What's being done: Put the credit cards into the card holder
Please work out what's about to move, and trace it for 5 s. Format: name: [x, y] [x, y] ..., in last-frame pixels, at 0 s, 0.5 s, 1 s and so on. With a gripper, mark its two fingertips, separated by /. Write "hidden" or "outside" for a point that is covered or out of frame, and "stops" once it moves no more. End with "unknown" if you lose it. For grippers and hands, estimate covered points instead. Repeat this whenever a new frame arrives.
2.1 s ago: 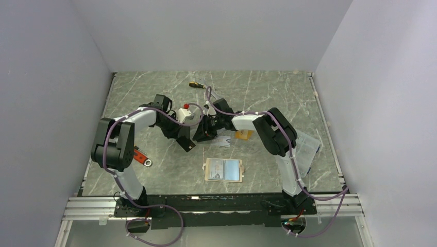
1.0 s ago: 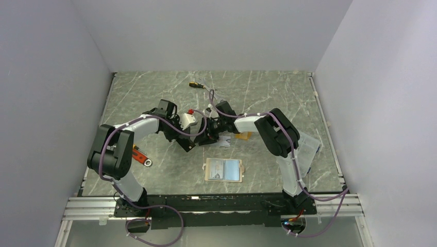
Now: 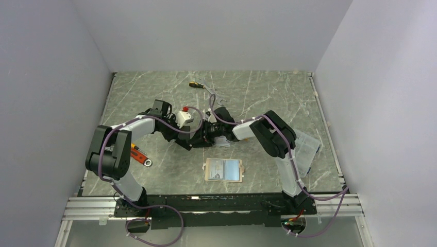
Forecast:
black credit card: [184, 143] [184, 143] [184, 143] [186, 143] [186, 143] [186, 143] [186, 143] [187, 142] [191, 140] [199, 135] [205, 134]
robot's left gripper: [178, 138]/[178, 138] [174, 138]/[174, 138] [178, 141]/[178, 141] [175, 141]/[175, 141] [177, 140]/[177, 140] [179, 143]/[179, 143] [179, 143]/[179, 143] [179, 143]/[179, 143] [171, 121]/[179, 136] [176, 108]/[180, 128] [172, 103]/[178, 122]
robot's right gripper: [189, 143]/[193, 146] [189, 141]/[193, 144] [189, 141]/[193, 144] [191, 142]/[195, 145] [194, 140]/[198, 144] [192, 140]/[196, 144] [190, 140]/[194, 144] [190, 142]/[191, 143] [193, 140]/[194, 140] [203, 136]/[203, 136] [211, 134]/[211, 134]

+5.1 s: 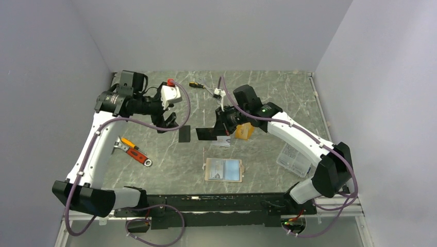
black credit card: [206, 134] [207, 137] [206, 135] [204, 130] [204, 122] [205, 115] [206, 111] [210, 108] [219, 106] [227, 105] [234, 135]
robot's left gripper: [174, 106]/[180, 126] [197, 118]/[197, 135] [197, 124]/[196, 134] [198, 132]/[198, 132] [200, 123]/[200, 123] [203, 116]/[203, 116] [203, 112]/[203, 112] [202, 108]/[200, 110] [203, 110]/[203, 111] [202, 113]/[202, 113] [214, 140]/[215, 142]
robot's right gripper: [212, 134]/[212, 134] [214, 136]/[214, 136] [209, 136]/[209, 136] [206, 131]/[207, 131] [221, 117]/[227, 113] [215, 114]/[217, 109] [208, 113]/[208, 113] [203, 110]/[203, 110] [206, 110]/[206, 110] [228, 107]/[228, 107] [235, 140]/[235, 140]

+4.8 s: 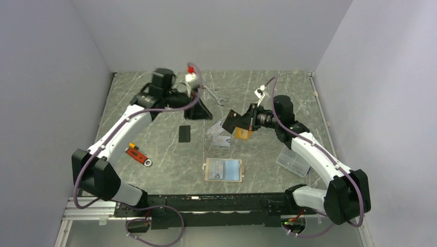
black credit card: [231, 121] [238, 163] [243, 167] [241, 171] [240, 171] [242, 169] stops
robot's left gripper: [212, 116]/[212, 118] [210, 163]/[210, 165] [212, 164]/[212, 165] [211, 165]/[211, 166] [209, 166]/[208, 167] [222, 160]/[221, 162] [225, 164]/[225, 165] [224, 167]/[224, 169] [222, 168]/[222, 169] stops
robot's right gripper: [233, 124]/[233, 124] [240, 164]/[240, 164] [244, 167]/[245, 167] [243, 171]/[244, 171] [239, 172]/[239, 172] [237, 171]/[237, 171] [238, 166]/[238, 166] [248, 166]/[248, 166] [247, 165]/[247, 165] [245, 167]/[245, 167] [245, 168]/[245, 168]

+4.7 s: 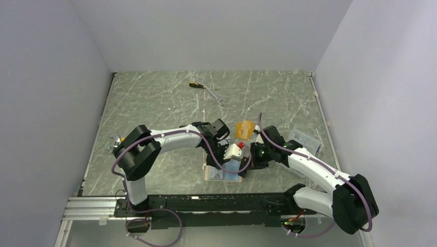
black credit card: [244, 167] [244, 168] [244, 168] [242, 169] [239, 170] [237, 171] stops
robot's right gripper: [245, 168]/[245, 168] [245, 168]/[245, 168] [245, 168]/[245, 168] [244, 170]/[244, 170] [241, 170]/[241, 170] [239, 172]/[240, 172] [239, 172]/[240, 172] [241, 170]/[241, 170] [239, 170]/[240, 170] stops

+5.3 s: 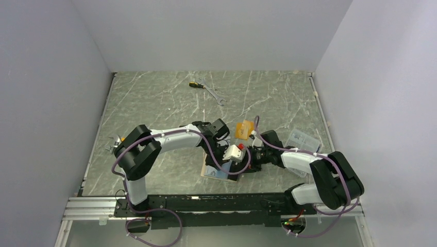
black credit card: [234, 171] [234, 169] [229, 164] [227, 167] [227, 171] [227, 171] [226, 167] [226, 165] [225, 165] [223, 168] [222, 170]
robot's left gripper: [219, 169]/[219, 169] [217, 166]/[217, 166] [215, 157]/[215, 157] [206, 153]/[206, 153] [211, 164]/[211, 164] [206, 164]/[206, 164] stops
robot's right gripper: [236, 171]/[236, 171] [238, 165]/[238, 165] [233, 164]/[233, 164] [226, 165]/[226, 165] [229, 171]/[229, 171] [228, 170]/[228, 170] [227, 167]/[228, 167] [228, 165]/[229, 165] [229, 163]/[229, 163] [226, 167]/[226, 167] [225, 169]/[225, 169]

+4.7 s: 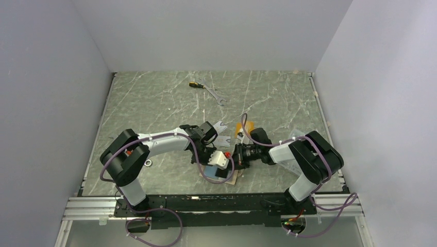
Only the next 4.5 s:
black credit card: [223, 169] [221, 170] [218, 172] [219, 174] [217, 173] [216, 171] [215, 171] [212, 168] stops
robot's left gripper: [204, 165]/[204, 165] [204, 167]/[204, 167] [203, 167]/[203, 167] [204, 167]/[204, 167] [204, 167]/[204, 167] [203, 165]/[203, 165] [196, 167]/[196, 167] [199, 169]/[199, 169] stops
robot's right gripper: [225, 169]/[225, 169] [223, 168]/[224, 168] [220, 170]/[220, 170] [223, 173]/[223, 173] [220, 171]/[220, 171] [217, 167]/[224, 169] [217, 170]/[225, 171] [211, 165]/[216, 165] [209, 166]/[218, 166] [226, 164]/[241, 165]

